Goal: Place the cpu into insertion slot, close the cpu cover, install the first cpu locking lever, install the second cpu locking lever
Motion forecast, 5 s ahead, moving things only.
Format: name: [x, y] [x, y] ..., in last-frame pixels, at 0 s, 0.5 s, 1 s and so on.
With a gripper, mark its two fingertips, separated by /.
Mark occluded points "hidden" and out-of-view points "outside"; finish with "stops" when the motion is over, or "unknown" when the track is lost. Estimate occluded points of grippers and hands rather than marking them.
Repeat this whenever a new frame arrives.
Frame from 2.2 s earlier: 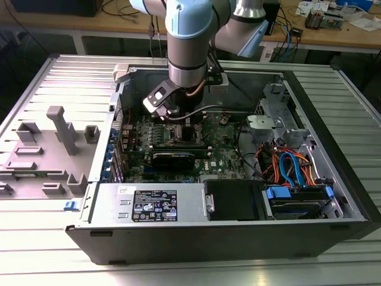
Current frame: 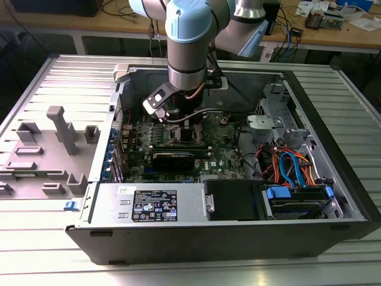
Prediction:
gripper: [186, 142]/[185, 129] [186, 142]/[185, 129] [186, 142]/[185, 128] [186, 142]/[186, 128] [187, 142]/[186, 128] [187, 142]/[186, 127] [187, 141]/[186, 126] [187, 139]/[186, 125] [187, 133]/[186, 128] [186, 129]/[186, 129] [186, 129]/[186, 129]

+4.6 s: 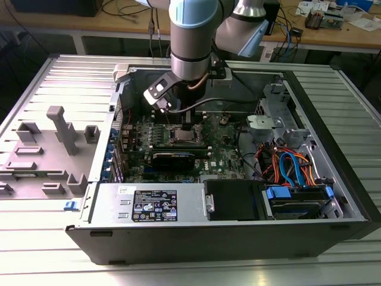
gripper: [186, 129]/[186, 129] [186, 129]/[186, 129] [186, 129]/[186, 129] [186, 129]/[186, 129] [186, 127]/[186, 127] [187, 126]/[187, 126] [187, 124]/[187, 124] stops

